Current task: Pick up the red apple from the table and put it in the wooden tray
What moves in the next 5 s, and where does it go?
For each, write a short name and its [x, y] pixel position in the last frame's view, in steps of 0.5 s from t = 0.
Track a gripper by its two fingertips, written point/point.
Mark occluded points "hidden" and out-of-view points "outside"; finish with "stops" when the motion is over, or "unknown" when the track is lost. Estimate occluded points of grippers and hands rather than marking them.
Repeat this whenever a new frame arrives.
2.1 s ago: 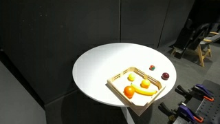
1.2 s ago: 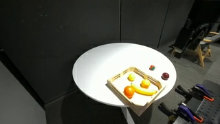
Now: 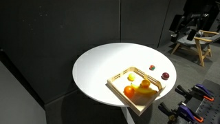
gripper: [190, 41]/[174, 43] [186, 40]/[172, 41] [184, 47]/[171, 48] [185, 52]/[172, 54] [188, 51]/[175, 54] [187, 51]/[175, 54] [187, 52]/[175, 54] [184, 56]/[172, 58] [181, 60]/[169, 62] [180, 64]/[167, 66] [178, 67]/[166, 68]

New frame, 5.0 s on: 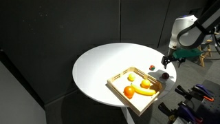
dark red apple: [165, 76] [165, 76] [165, 76] [165, 76] [166, 76] [166, 76] [168, 75] [168, 74] [167, 70] [165, 70] [162, 70]
gripper: [178, 67]/[166, 68] [176, 70]/[164, 72] [175, 72]/[163, 74] [175, 72]/[164, 74] [175, 73]/[164, 75] [175, 73]/[164, 75] [173, 75]/[166, 76] [172, 73]/[166, 74] [172, 70]/[165, 71] [170, 67]/[164, 69] [166, 70]/[160, 71]

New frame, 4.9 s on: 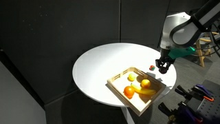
dark red apple: [163, 70] [159, 71] [156, 71] [155, 70] [155, 70] [151, 71] [146, 72] [140, 73] [137, 77] [135, 82] [135, 82]
gripper: [167, 69]/[161, 71] [163, 70]/[157, 72] [159, 69]/[154, 71] [159, 69]/[153, 71] [159, 69]/[153, 71] [155, 69]/[149, 72] [150, 71]/[144, 74] [144, 72]/[139, 74] [143, 71]/[135, 75] [145, 70]/[136, 74] [149, 68]/[139, 72]

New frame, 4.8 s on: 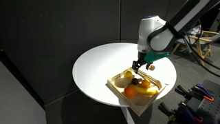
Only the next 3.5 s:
gripper: [147, 69]/[137, 73] [153, 66]/[142, 70] [158, 61]/[148, 67] [161, 59]/[152, 64] [162, 56]/[153, 61] [166, 52]/[155, 56] [167, 48]/[157, 52] [167, 49]/[157, 53]

